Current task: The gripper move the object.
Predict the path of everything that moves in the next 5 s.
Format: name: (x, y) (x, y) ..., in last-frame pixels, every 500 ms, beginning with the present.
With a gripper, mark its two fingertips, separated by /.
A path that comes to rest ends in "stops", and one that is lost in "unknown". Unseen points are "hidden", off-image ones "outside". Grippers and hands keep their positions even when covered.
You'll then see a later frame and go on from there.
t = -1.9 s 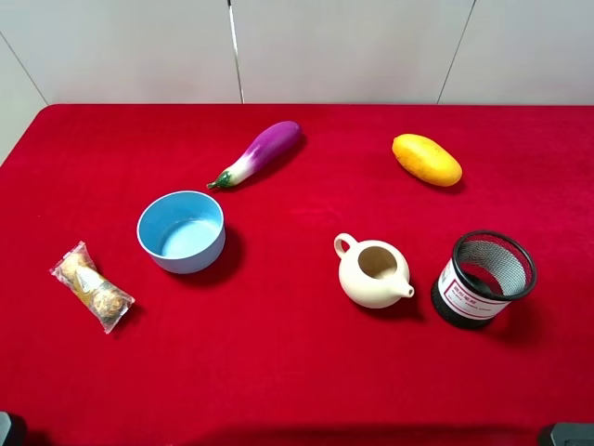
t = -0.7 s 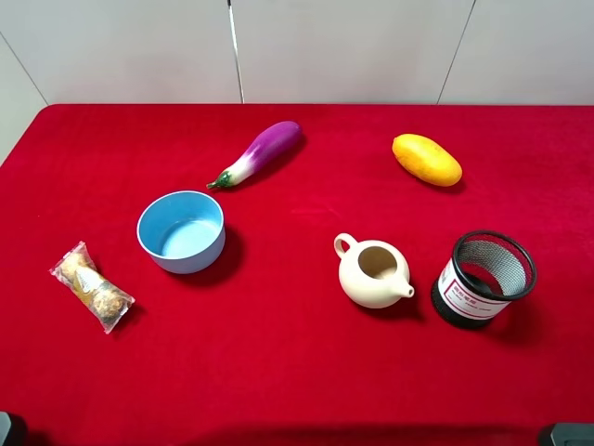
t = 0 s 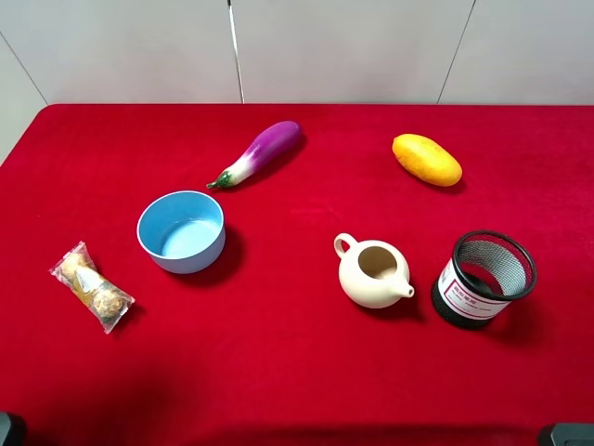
clear-wrapped snack packet: (92, 287) (92, 287) (92, 287) (92, 287) (92, 287) (96, 287) (102, 287) (102, 284) (92, 266) (83, 249) (73, 211)
black robot gripper: outside (0, 238)/(42, 213) (14, 248)/(98, 220) (54, 279)/(131, 247) (65, 302)/(136, 264) (76, 301)/(126, 273) (89, 293)/(112, 279) (91, 288)/(106, 278) (83, 272)/(100, 263) (75, 257)/(94, 248) (67, 219)/(87, 212)

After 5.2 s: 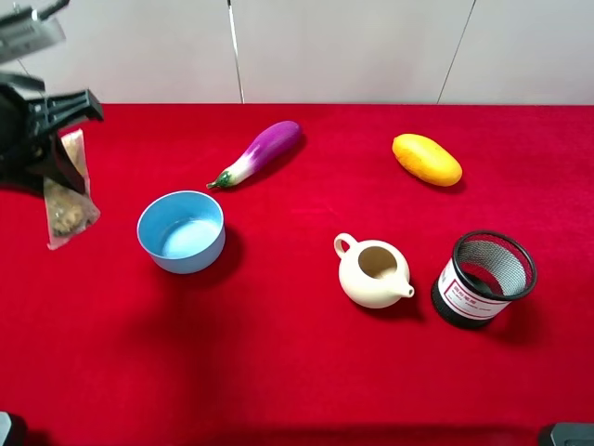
clear-wrapped snack packet: (71, 189) (115, 150) (199, 125) (286, 122) (333, 135) (347, 149) (356, 157) (359, 161) stops
black robot gripper: (65, 196)/(84, 190) (111, 155)/(130, 150) (196, 128)/(212, 125) (281, 126)/(294, 124) (331, 139)/(342, 137) (345, 152)/(356, 149) (350, 159)/(368, 156) (341, 158)/(377, 158) (334, 148)/(383, 150) (333, 124)/(384, 129) (330, 96)/(384, 104)

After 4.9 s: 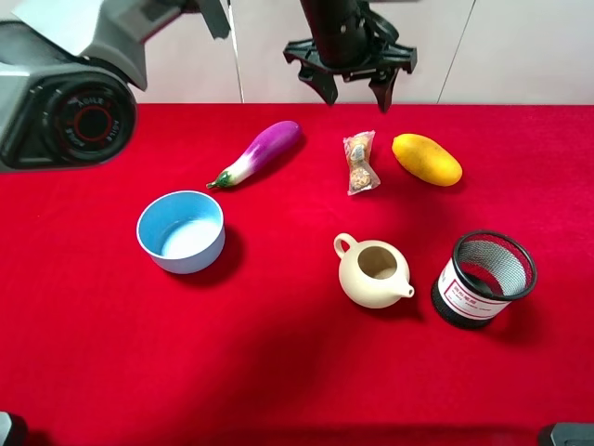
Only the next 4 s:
black robot gripper: (331, 104)/(384, 111) (321, 54)/(382, 67) (248, 44)/(317, 63) (138, 54)/(217, 79) (72, 59)/(156, 89) outside outside outside outside

